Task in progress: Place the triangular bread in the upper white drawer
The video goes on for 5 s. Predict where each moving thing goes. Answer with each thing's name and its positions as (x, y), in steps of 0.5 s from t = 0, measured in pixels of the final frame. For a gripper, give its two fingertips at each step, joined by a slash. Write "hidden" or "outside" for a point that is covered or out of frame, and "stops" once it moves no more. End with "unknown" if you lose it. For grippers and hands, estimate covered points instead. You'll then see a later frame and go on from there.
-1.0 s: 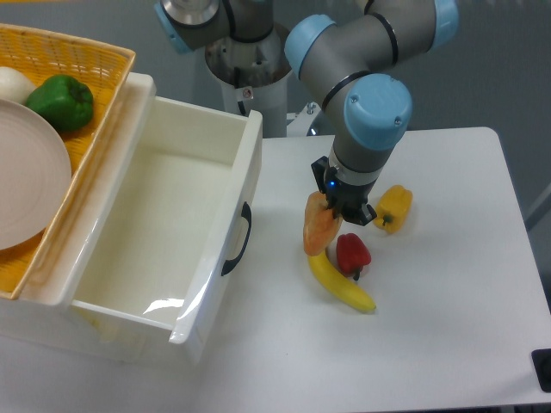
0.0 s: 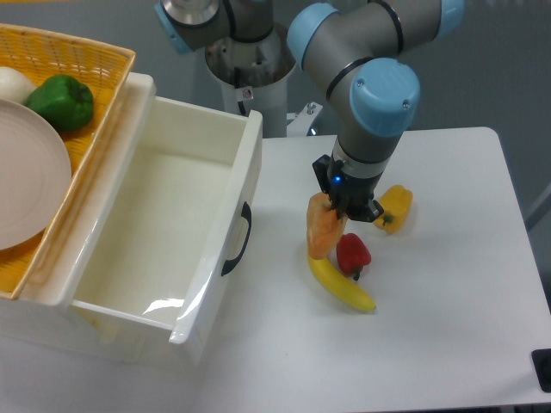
triangular orange bread: (325, 225) (325, 228) (318, 229) (292, 220) (262, 200) (224, 182) (194, 178) (176, 180) (164, 185) (168, 197) (186, 219)
gripper: (337, 216)/(335, 213) (337, 219)/(335, 217) (330, 217)/(327, 215) (303, 217)/(299, 215) (275, 190)/(271, 188) (238, 169)/(234, 167) (204, 166)/(198, 162) (191, 171)/(185, 168) (177, 178)/(169, 173) (180, 186)/(162, 173) (182, 187)/(159, 169)

